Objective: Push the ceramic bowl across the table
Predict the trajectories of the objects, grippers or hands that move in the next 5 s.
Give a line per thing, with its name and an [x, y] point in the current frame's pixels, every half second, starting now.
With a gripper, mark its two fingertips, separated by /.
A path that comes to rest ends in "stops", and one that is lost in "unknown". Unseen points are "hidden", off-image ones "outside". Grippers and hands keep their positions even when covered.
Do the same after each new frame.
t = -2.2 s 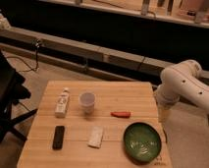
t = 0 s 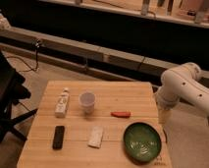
robot's right gripper: [161, 122]/[155, 98] [161, 123]/[155, 100] [161, 124]/[155, 101] [161, 125]/[155, 102] [161, 127]/[155, 104] [161, 128]/[155, 105] [161, 129]/[156, 106] [161, 129]/[156, 108] [160, 128]/[157, 111] [160, 125]/[159, 117] [161, 124]/[160, 120]

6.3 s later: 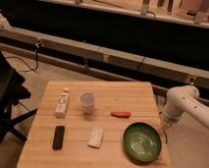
green ceramic bowl: [142, 142] [142, 142] [142, 142] [142, 142] [139, 144] [135, 145] [131, 147] [127, 148] [122, 150] [118, 151] [115, 153]
robot's right gripper: [163, 130]/[163, 126] [164, 132]/[164, 128] [165, 133]/[165, 129] [162, 135]/[161, 130] [158, 138]/[157, 133] [155, 139]/[154, 135] [151, 141]/[149, 136] [147, 142]/[146, 138] [143, 144]/[141, 139] [136, 144]/[134, 139] [135, 142]/[133, 137]

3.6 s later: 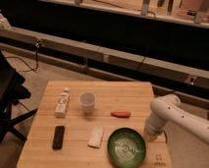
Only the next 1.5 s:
green ceramic bowl: [126, 149] [121, 150] [118, 152] [114, 153]
robot's right gripper: [146, 143]/[145, 138] [142, 142]/[141, 138] [135, 144]/[133, 139] [133, 141]/[130, 137]

